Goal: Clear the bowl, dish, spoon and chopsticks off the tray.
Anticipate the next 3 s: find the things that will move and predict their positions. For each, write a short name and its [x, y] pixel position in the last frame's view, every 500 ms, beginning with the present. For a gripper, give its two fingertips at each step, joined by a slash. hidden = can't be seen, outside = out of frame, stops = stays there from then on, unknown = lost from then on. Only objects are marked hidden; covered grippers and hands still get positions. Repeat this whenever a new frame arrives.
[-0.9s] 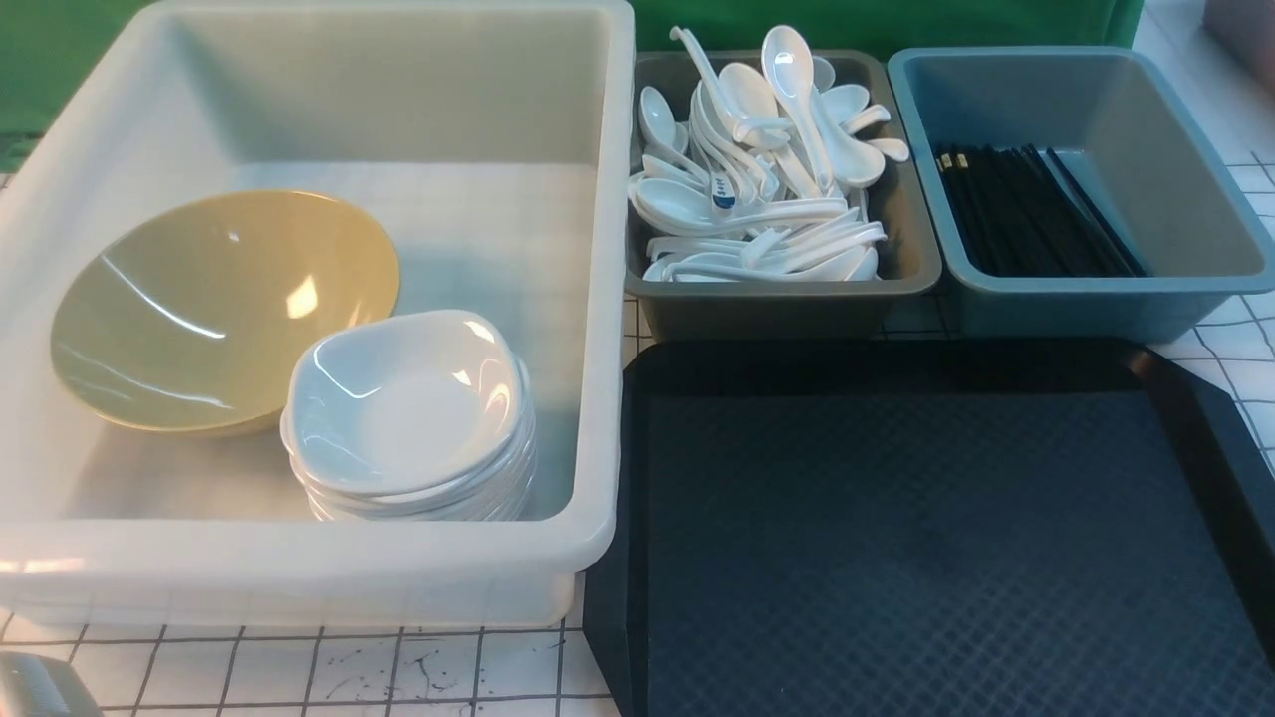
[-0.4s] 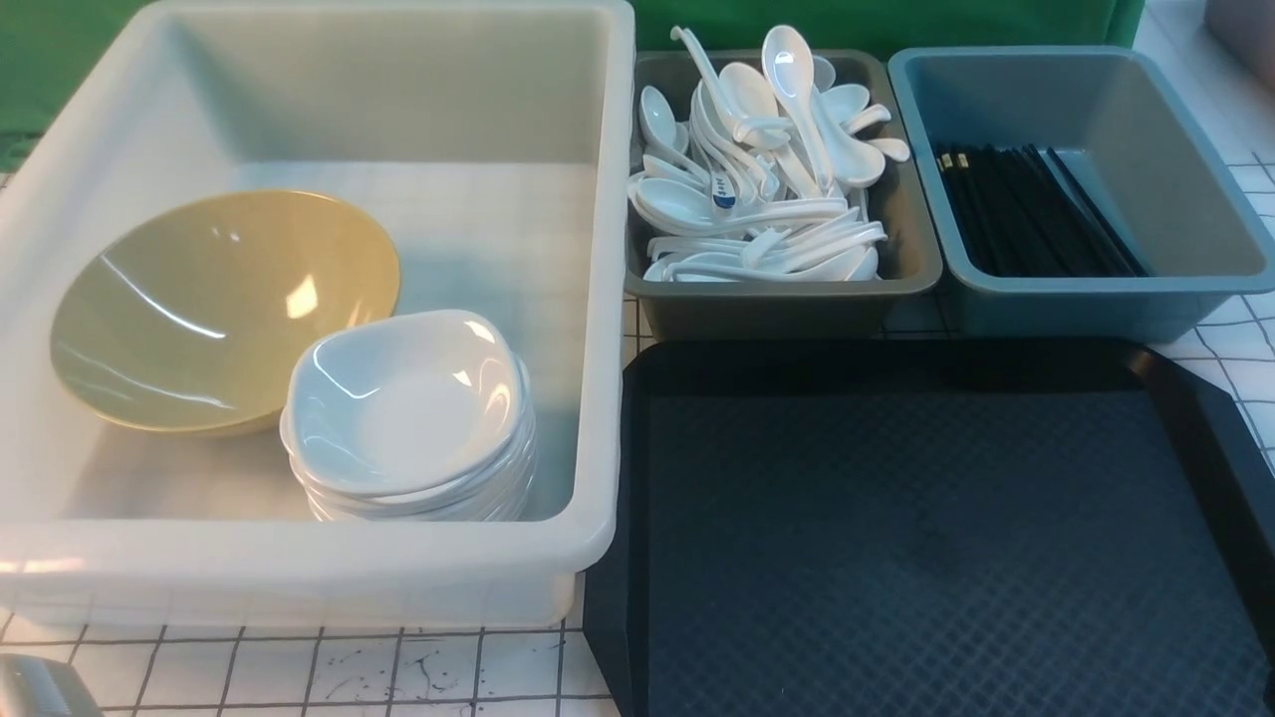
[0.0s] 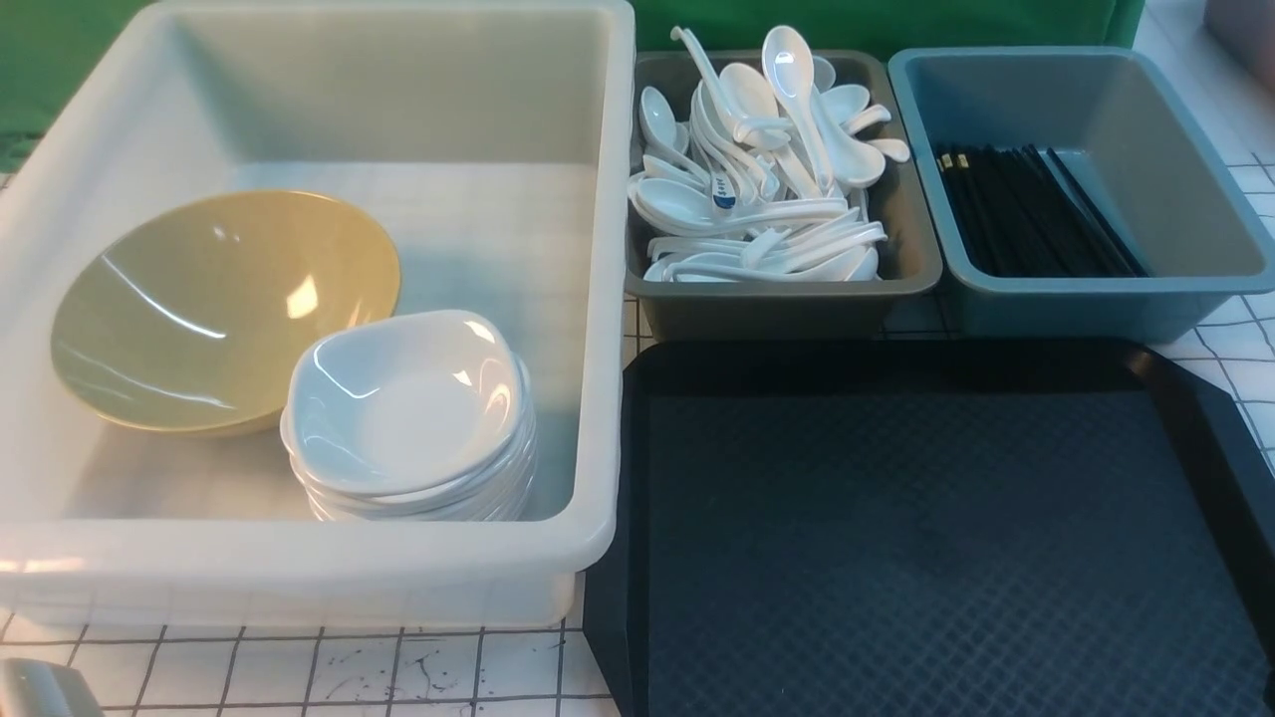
robot's left gripper: outside outside [172, 592]/[172, 592] [108, 614]/[108, 614] [136, 655]/[137, 655] stops

